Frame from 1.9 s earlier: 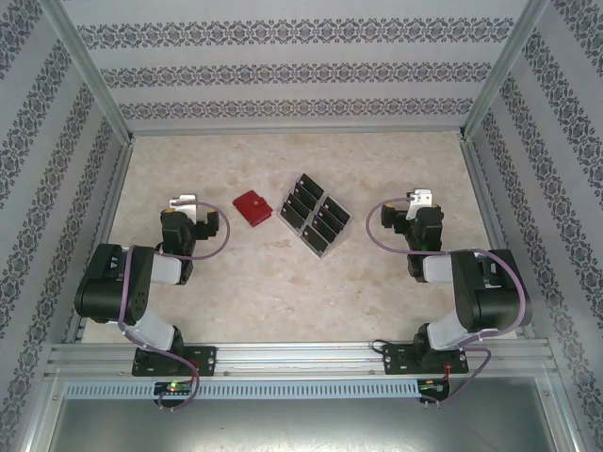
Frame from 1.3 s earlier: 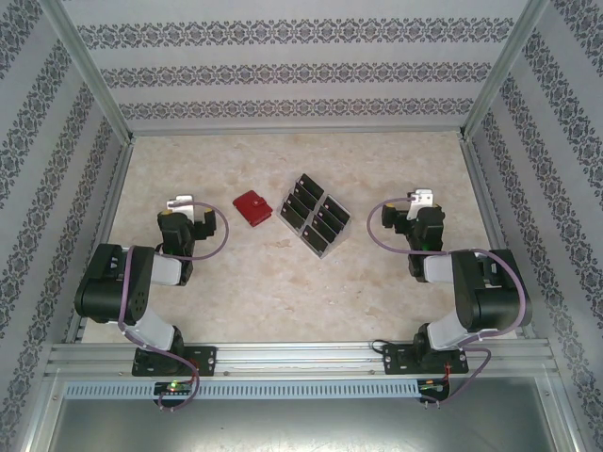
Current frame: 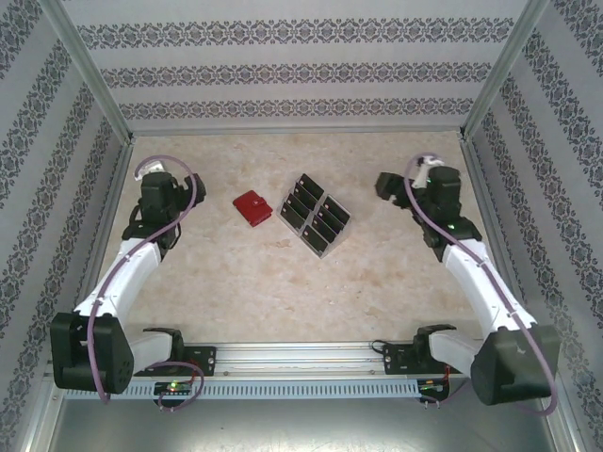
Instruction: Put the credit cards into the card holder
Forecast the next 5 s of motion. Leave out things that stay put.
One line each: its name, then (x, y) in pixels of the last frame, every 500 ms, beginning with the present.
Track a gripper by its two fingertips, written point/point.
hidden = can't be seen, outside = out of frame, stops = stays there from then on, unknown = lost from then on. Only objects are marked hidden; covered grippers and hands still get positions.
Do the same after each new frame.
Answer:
red card holder: (253, 208) (253, 208) (253, 208) (253, 208) (253, 208) (253, 208) (253, 208) (253, 208) (253, 208) (253, 208) (263, 216)
clear card rack: (315, 215) (315, 215) (321, 213) (344, 208) (358, 206) stops
black credit card: (315, 240) (315, 240) (320, 239) (340, 233) (352, 230) (354, 230) hidden hidden hidden hidden hidden
robot's left gripper: (161, 195)/(192, 181) (193, 233)/(220, 215) (198, 231)/(223, 211) (202, 234)/(228, 215) (209, 231)/(235, 212) (199, 221)/(225, 201) (183, 218)/(207, 196) (186, 219)/(210, 198) stops
robot's right gripper: (383, 177)/(409, 185) (278, 210)/(301, 205) (257, 227)/(279, 227) (286, 206)/(307, 213) (299, 198)/(319, 206) (255, 187)/(272, 185) (260, 189)/(273, 181) (251, 203)/(264, 193) (251, 203)/(261, 196) (254, 205)/(262, 199) (263, 205)/(263, 205)

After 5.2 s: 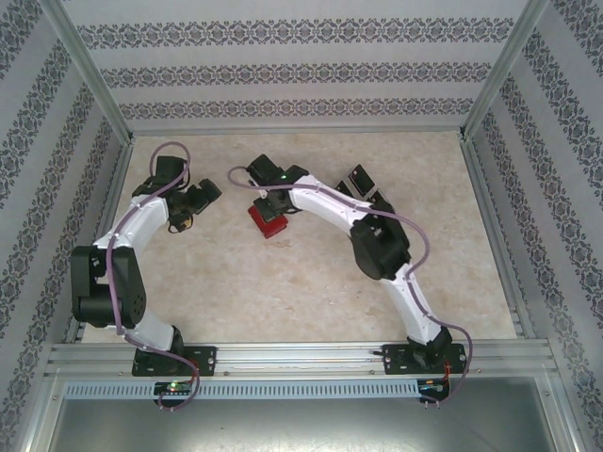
red card holder: (268, 219) (290, 249) (291, 252) (290, 253) (297, 251) (296, 247) (295, 241) stops
robot's left gripper: (191, 218)/(215, 197) (227, 249)/(257, 236) (242, 256)/(272, 247) (246, 253)/(276, 243) (245, 253)/(276, 245) (262, 238)/(289, 225) (279, 234)/(295, 223) (290, 230)/(290, 230) stops
robot's right gripper: (271, 210)/(272, 210) (296, 245)/(296, 245) (294, 246)/(294, 246) (295, 248)/(295, 248) (304, 248)/(304, 248) (302, 240)/(303, 241) (302, 237)/(302, 238) (302, 236)/(303, 236) (324, 236)/(326, 237) (306, 236)/(322, 243) (310, 238)/(313, 239)

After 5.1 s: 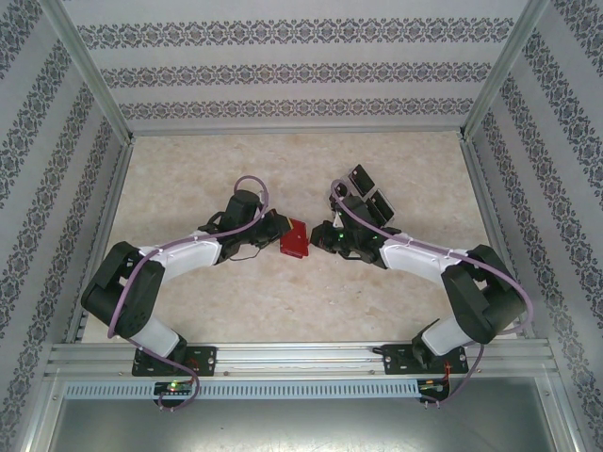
red card holder: (294, 238) (300, 246) (305, 249) (303, 249) (297, 252) (302, 253) (302, 253) (302, 252) (303, 252) stops
robot's left gripper: (289, 227)/(290, 226) (270, 234)/(290, 221) (265, 240)/(287, 229) (277, 233)/(299, 223) (268, 241)/(291, 232) (264, 247)/(287, 239) (264, 244)/(287, 235) (266, 243)/(284, 237) (275, 242)/(285, 238) (293, 235)/(293, 235) (281, 239)/(281, 239)
robot's right gripper: (311, 238)/(312, 239) (316, 235)/(317, 235) (315, 240)/(316, 241) (313, 237)/(314, 238) (323, 244)/(323, 244) (327, 252)/(336, 256) (315, 247)/(320, 248) (299, 246)/(315, 250) (304, 251)/(319, 256) (314, 253)/(328, 258) (314, 252)/(328, 257)

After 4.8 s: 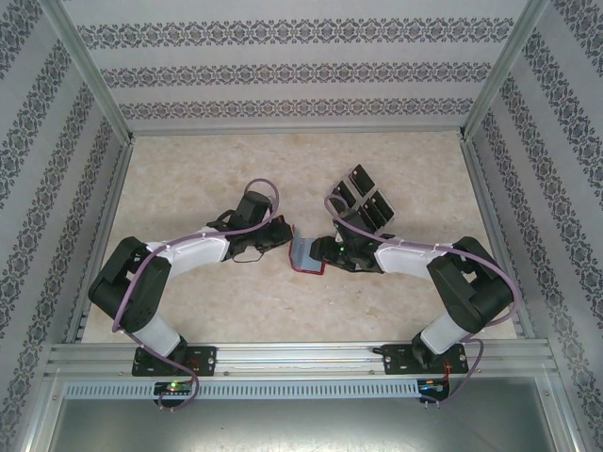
red card holder: (305, 250) (308, 249) (311, 247) (314, 250) (313, 254) (311, 260) (308, 263) (307, 263) (307, 263) (299, 263) (293, 265)
robot's left gripper: (291, 235)/(291, 235) (278, 245)/(278, 245) (311, 231)/(311, 231) (302, 238)/(302, 238) (296, 240)/(296, 240) (285, 251)/(285, 251) (277, 259)/(280, 258) (268, 248)/(287, 245) (264, 259)/(282, 258) stops
robot's right gripper: (313, 253)/(328, 258) (313, 252)/(328, 257) (310, 248)/(324, 253) (320, 255)/(335, 260) (323, 249)/(336, 254) (317, 253)/(328, 257) (315, 255)/(326, 259) (315, 255)/(327, 259) (310, 259)/(322, 262) (298, 258)/(311, 261) (292, 252)/(304, 255)

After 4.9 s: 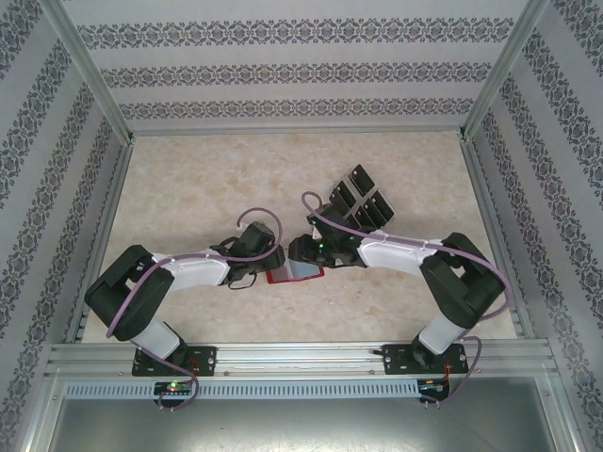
robot's left gripper: (264, 260)/(279, 257) (263, 259)/(277, 257) (260, 262)/(272, 260) (260, 262)/(271, 260) (260, 262)/(271, 261) (259, 262)/(269, 260) (236, 263)/(247, 260) (223, 257)/(234, 254) (239, 256)/(255, 251) (254, 262)/(273, 259) (253, 261)/(272, 259)
robot's right gripper: (291, 254)/(304, 257) (304, 252)/(316, 255) (304, 258)/(315, 261) (302, 261)/(314, 263) (298, 262)/(310, 264) (290, 259)/(303, 261) (272, 258)/(287, 259) (257, 269)/(274, 271) (279, 243)/(294, 245) (340, 218)/(351, 219) (353, 225)/(362, 223)

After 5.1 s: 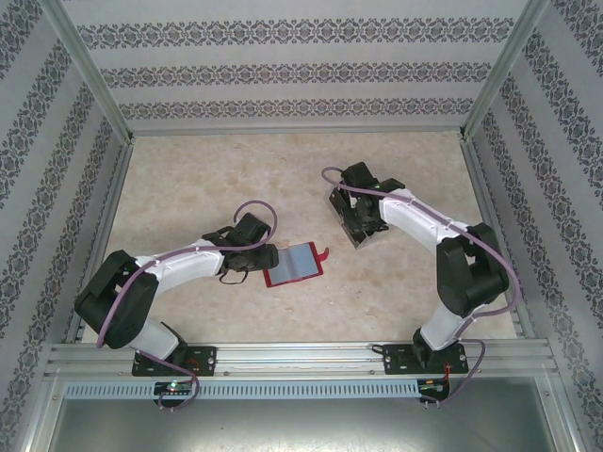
black credit card: (354, 230) (354, 230) (353, 228) (351, 222) (349, 216) (334, 225) (307, 247) (301, 253) (295, 259) stops
robot's left gripper: (253, 261)/(272, 259) (252, 260)/(272, 258) (252, 260)/(272, 258) (252, 260)/(272, 258) (252, 260)/(271, 258) (250, 258)/(270, 256) (254, 265)/(274, 266) (246, 269)/(266, 271) stops
robot's right gripper: (354, 225)/(363, 223) (355, 229)/(362, 227) (356, 229)/(359, 228) (352, 230)/(356, 229) (352, 229)/(353, 229) (339, 207)/(340, 207) (309, 250)/(310, 250) (302, 256)/(303, 256) (298, 261)/(298, 261) stops

